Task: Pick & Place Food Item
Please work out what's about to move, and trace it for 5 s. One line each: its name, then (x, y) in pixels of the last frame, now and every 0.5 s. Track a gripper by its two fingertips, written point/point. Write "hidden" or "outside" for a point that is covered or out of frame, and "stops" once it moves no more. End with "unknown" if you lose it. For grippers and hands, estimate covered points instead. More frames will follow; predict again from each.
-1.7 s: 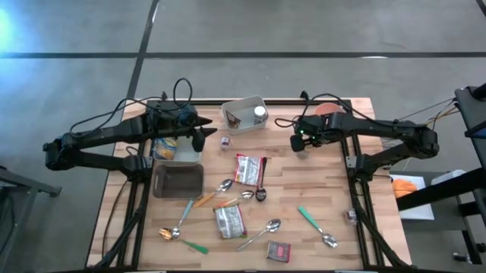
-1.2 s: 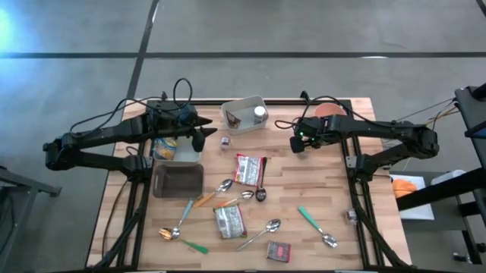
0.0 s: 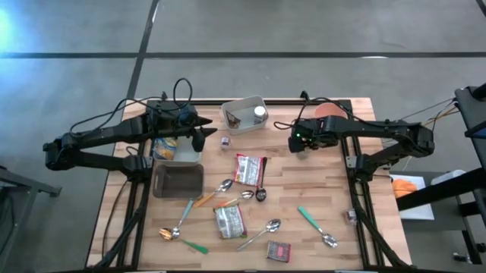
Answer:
robot's right gripper: (300, 147)/(312, 145) (295, 147)/(310, 146) (298, 149)/(310, 145) (296, 148)/(308, 144) (297, 150)/(308, 145) (287, 139)/(297, 133) (270, 118)/(279, 110) (253, 117)/(258, 105) (246, 120)/(249, 108) stops

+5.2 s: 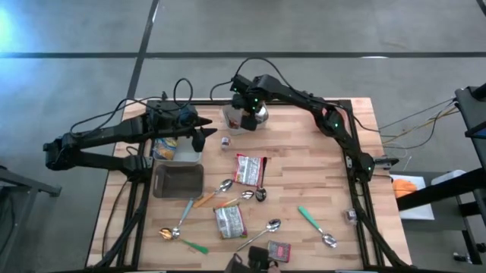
robot's right gripper: (246, 122)/(248, 111) (246, 123)/(249, 112) (246, 123)/(250, 109) (245, 118)/(250, 104) (254, 120)/(262, 106) (264, 145)/(273, 129) (295, 177)/(306, 161) (305, 207)/(316, 192) (310, 224)/(322, 210) (314, 230)/(324, 218) (311, 232)/(317, 222)

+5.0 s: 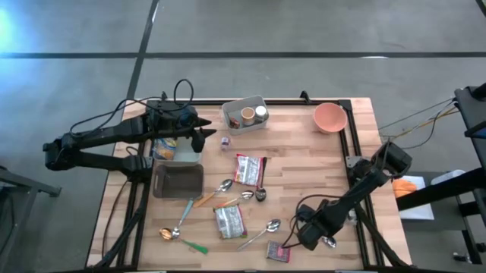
mint-handled spoon: (317, 227) (317, 229) (317, 227) (302, 215) (281, 196) (266, 177) (256, 166) (253, 164) (252, 166) (251, 166) (247, 163)
robot's left gripper: (212, 123)/(216, 131) (212, 123)/(216, 131) (211, 123)/(216, 131) (211, 124)/(216, 132) (211, 124)/(216, 132) (218, 134)/(220, 140) (221, 151)/(221, 157) (224, 158)/(224, 164) (229, 160)/(230, 165) (229, 168)/(228, 172) (222, 153)/(222, 160)
robot's right gripper: (311, 232)/(317, 222) (313, 231)/(316, 227) (313, 225)/(314, 223) (303, 212)/(303, 211) (280, 195)/(281, 193) (263, 175)/(264, 174) (256, 170)/(256, 168) (254, 167)/(254, 165) (251, 166)/(250, 165) (249, 166)/(248, 165) (245, 166)/(245, 165)

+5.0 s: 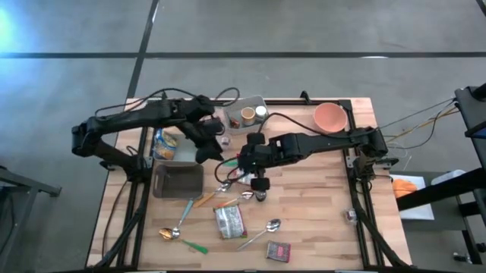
mint-handled spoon: (247, 163) (238, 160) (227, 155) (222, 152) (218, 151) (211, 151) (198, 151) (175, 155) (176, 164) (177, 172) (179, 177)
robot's left gripper: (222, 153)/(222, 160) (216, 145)/(216, 155) (217, 145)/(214, 157) (222, 143)/(219, 155) (221, 147)/(221, 150) (221, 151)/(221, 154) (202, 153)/(202, 155) (183, 158)/(184, 160) (181, 168)/(182, 170) (182, 175)/(182, 177) (185, 178)/(185, 180)
robot's right gripper: (245, 166)/(245, 165) (233, 159)/(233, 157) (222, 153)/(222, 151) (216, 153)/(216, 152) (216, 154)/(216, 151) (217, 160)/(219, 149) (223, 162)/(225, 150) (247, 171)/(250, 161) (255, 180)/(257, 170) (259, 183)/(261, 173) (260, 184)/(262, 174)

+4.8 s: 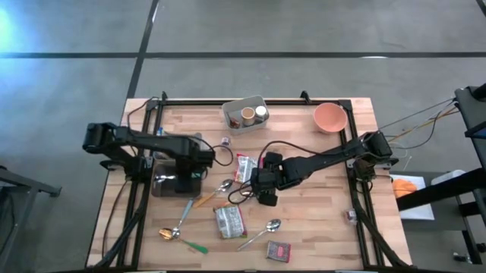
mint-handled spoon: (178, 177) (179, 178) (180, 180) (180, 179) (179, 178) (179, 179) (178, 180) (178, 184) (183, 184) stops
robot's left gripper: (183, 177)/(183, 179) (189, 178)/(189, 181) (188, 182)/(187, 184) (189, 181)/(188, 184) (188, 179)/(188, 182) (185, 181)/(185, 183) (186, 183)/(185, 185) (185, 186)/(184, 188) (191, 188)/(190, 191) stops

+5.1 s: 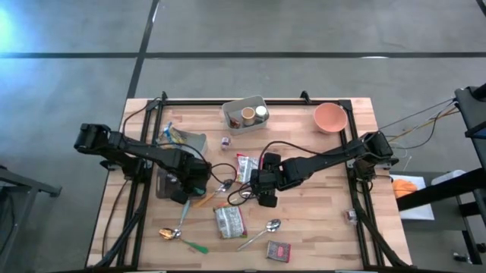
robot's left gripper: (194, 186)/(192, 191) (193, 180)/(192, 185) (190, 181)/(191, 187) (181, 199)/(184, 204) (182, 207)/(186, 211) (184, 212)/(190, 216) (177, 209)/(187, 214) (180, 212)/(189, 218) (180, 215)/(186, 220) stops
robot's right gripper: (260, 185)/(261, 175) (259, 185)/(261, 175) (259, 185)/(260, 175) (253, 184)/(253, 173) (271, 160)/(274, 149) (280, 156)/(283, 145) stops

